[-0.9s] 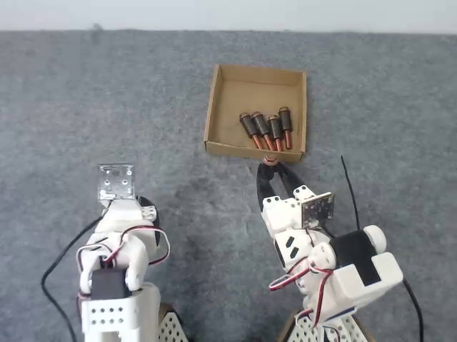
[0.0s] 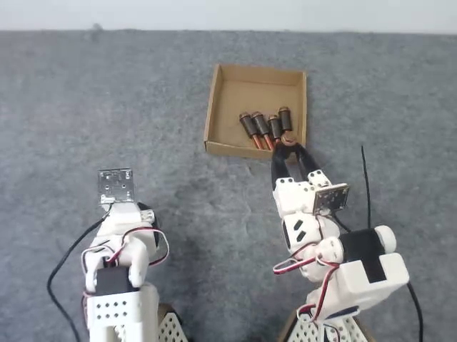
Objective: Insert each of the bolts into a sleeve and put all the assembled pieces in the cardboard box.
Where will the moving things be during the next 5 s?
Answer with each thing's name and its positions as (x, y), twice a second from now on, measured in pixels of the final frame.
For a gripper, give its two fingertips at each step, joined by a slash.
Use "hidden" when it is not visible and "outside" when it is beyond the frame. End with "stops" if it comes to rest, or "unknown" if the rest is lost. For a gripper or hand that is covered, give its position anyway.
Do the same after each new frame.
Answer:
copper bolt in black sleeve: (288, 144) (289, 130) (288, 112) (286, 94) hidden (268, 127) stops
left gripper: (130, 206)/(139, 203) (130, 210)/(139, 208) (130, 210)/(139, 208) (130, 211)/(139, 209) (131, 214)/(140, 212) stops
right gripper: (281, 145)/(295, 145) (282, 130)/(296, 130) (281, 110)/(295, 110) (278, 99)/(291, 99) (272, 116)/(284, 115) (266, 122)/(278, 120) (274, 130)/(286, 128) (282, 138)/(294, 135) (288, 177)/(300, 176) (292, 194)/(302, 194) (296, 206)/(304, 205)

